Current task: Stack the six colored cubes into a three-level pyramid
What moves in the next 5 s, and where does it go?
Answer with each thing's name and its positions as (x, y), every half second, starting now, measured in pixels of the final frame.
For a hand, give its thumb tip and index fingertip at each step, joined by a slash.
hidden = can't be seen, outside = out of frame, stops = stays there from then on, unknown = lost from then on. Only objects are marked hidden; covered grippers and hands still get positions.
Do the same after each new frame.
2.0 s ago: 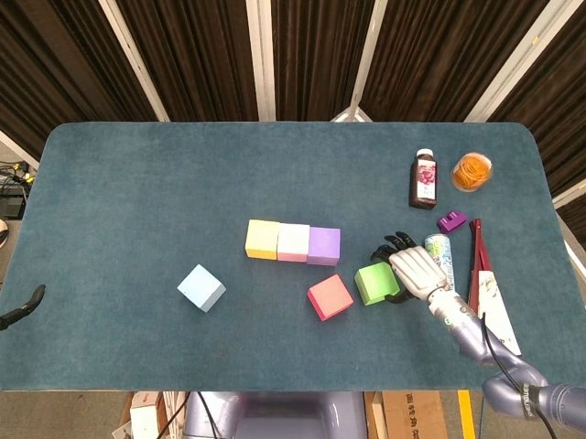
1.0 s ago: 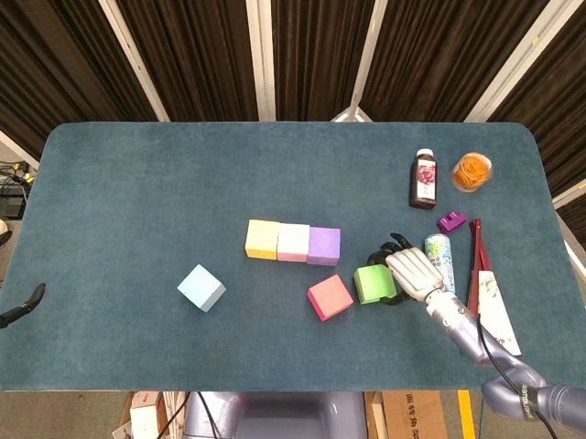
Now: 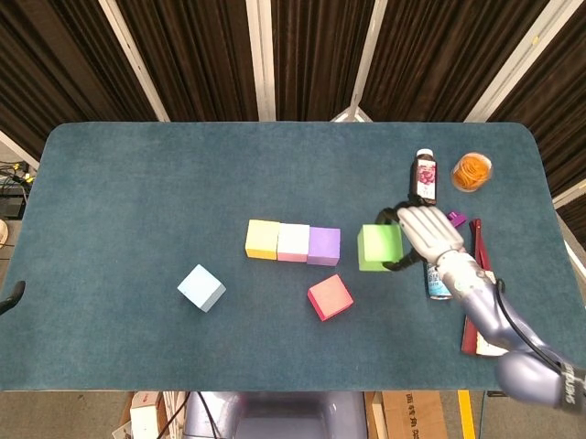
green cube: (380, 247) (337, 230) (321, 228) (316, 229) (312, 231) (311, 232) (310, 232) stops
left robot hand: (22, 282)/(0, 233) (16, 278)/(0, 230) (13, 272)/(0, 226) (15, 272)/(0, 226) (15, 272)/(0, 226) (15, 272)/(0, 226) (15, 271)/(0, 225) (13, 270)/(0, 225) stops
right robot hand: (384, 264)/(378, 220) (337, 246)/(334, 205) (320, 242)/(319, 203) (315, 243)/(315, 204) (311, 245)/(310, 207) (311, 246)/(309, 208) (310, 247)/(308, 209) (309, 246)/(307, 209) stops

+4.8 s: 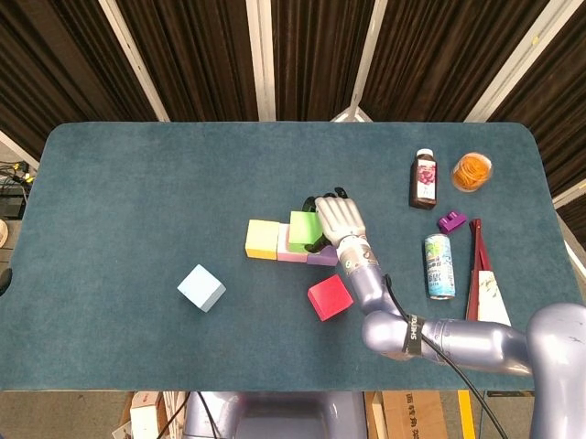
left robot hand: (9, 269)/(0, 223) (9, 269)/(0, 223) (8, 269)/(0, 223) (6, 269)/(0, 223) (6, 268)/(0, 222) (7, 267)/(0, 222) (11, 269)/(0, 220) (42, 276)/(37, 219) (86, 279)/(100, 218) (139, 289)/(170, 237) (173, 300)/(211, 254)
right robot hand: (305, 247)/(304, 209) (305, 248)/(305, 209) (307, 248)/(305, 209) (306, 248)/(304, 208) (306, 251)/(303, 207) (307, 255)/(301, 201) (335, 255)/(331, 188) (433, 292)/(450, 227) (500, 316)/(536, 255) (494, 316)/(527, 257) (493, 316)/(526, 259)

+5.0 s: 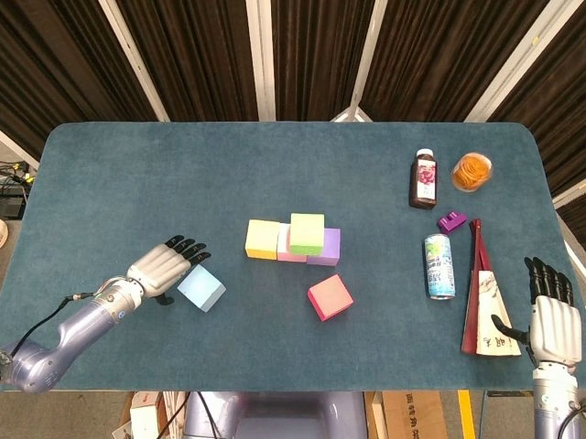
light blue cube: (201, 288) (201, 288) (203, 289) (201, 289) (201, 289) (202, 289) (202, 286) (196, 258) (227, 235) (246, 225) (254, 225)
left robot hand: (173, 300)/(211, 254) (187, 303)/(222, 262) (191, 302)/(224, 265) (188, 300)/(218, 262) (188, 304)/(219, 266) (188, 303)/(216, 270) (189, 298)/(213, 269) (184, 272)/(203, 236) (218, 252)/(233, 211) (236, 244)/(250, 201) (245, 243)/(257, 199)
right robot hand: (493, 316)/(526, 259) (494, 316)/(527, 261) (494, 317)/(529, 261) (494, 318)/(528, 262) (494, 318)/(528, 264) (494, 319)/(529, 264) (496, 317)/(533, 263) (495, 319)/(530, 265) (498, 319)/(534, 265) stops

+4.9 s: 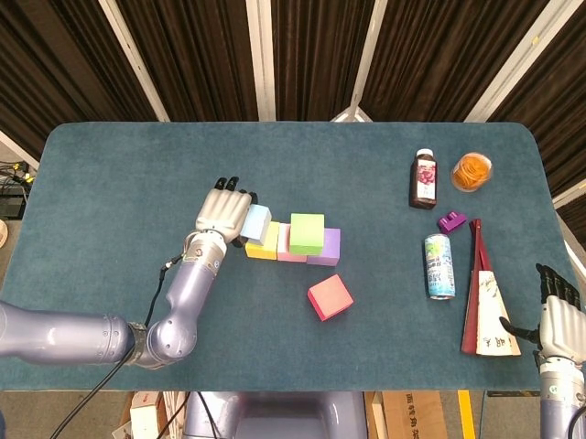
light blue cube: (253, 224) (258, 227) (263, 229) (265, 229) (268, 231) (271, 231) stops
left robot hand: (244, 242)/(255, 198) (253, 245)/(262, 202) (260, 246)/(266, 203) (264, 246)/(268, 203) (268, 248)/(270, 205) (271, 247)/(274, 204) (272, 246)/(277, 203) (273, 248)/(278, 204) (274, 248)/(278, 204) (275, 249)/(279, 202) (279, 246)/(288, 196)

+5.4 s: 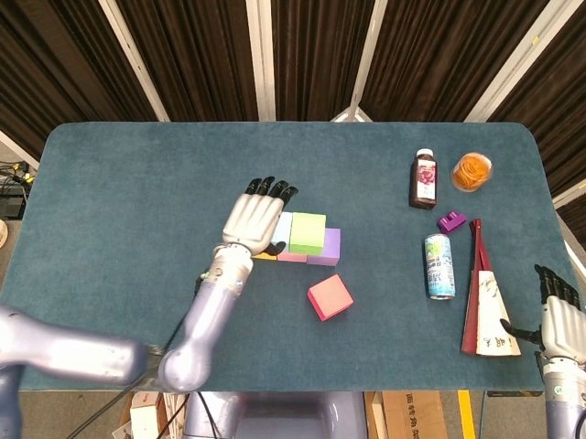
left robot hand: (284, 243)/(298, 190) (221, 246)/(235, 186) (134, 274)/(135, 214) (67, 294)/(50, 239) (55, 291)/(31, 240) (58, 284)/(31, 233) (57, 281)/(29, 230) (53, 278)/(23, 228) stops
right robot hand: (501, 320)/(536, 265) (470, 326)/(485, 264) (438, 329)/(430, 264) (414, 332)/(390, 273) (387, 332)/(357, 276) (360, 326)/(332, 273) (347, 322)/(322, 271) (346, 319)/(323, 269) (347, 318)/(325, 269) (344, 318)/(321, 271) (341, 318)/(319, 275)

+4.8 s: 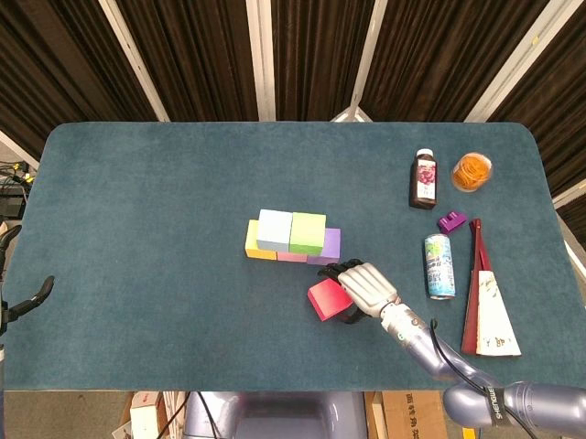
red cube: (331, 298) (331, 298) (331, 299) (331, 300) (336, 298) (361, 294) (417, 261) (370, 208) (331, 212) (314, 211) (304, 210)
left robot hand: (52, 276)/(21, 226) (54, 277)/(23, 227) (53, 275)/(21, 225) (53, 275)/(20, 224) (53, 275)/(22, 225) (53, 276)/(28, 227) (49, 274)/(31, 225) (41, 273)/(23, 223) (36, 264)/(4, 219) (33, 262)/(0, 217) (32, 261)/(0, 216)
right robot hand: (340, 318)/(318, 273) (342, 317)/(321, 277) (339, 316)/(319, 277) (339, 316)/(319, 279) (343, 315)/(325, 278) (365, 311)/(353, 272) (418, 279)/(413, 236) (368, 225)/(367, 181) (328, 228)/(327, 187) (309, 226)/(311, 185) (298, 224)/(302, 186)

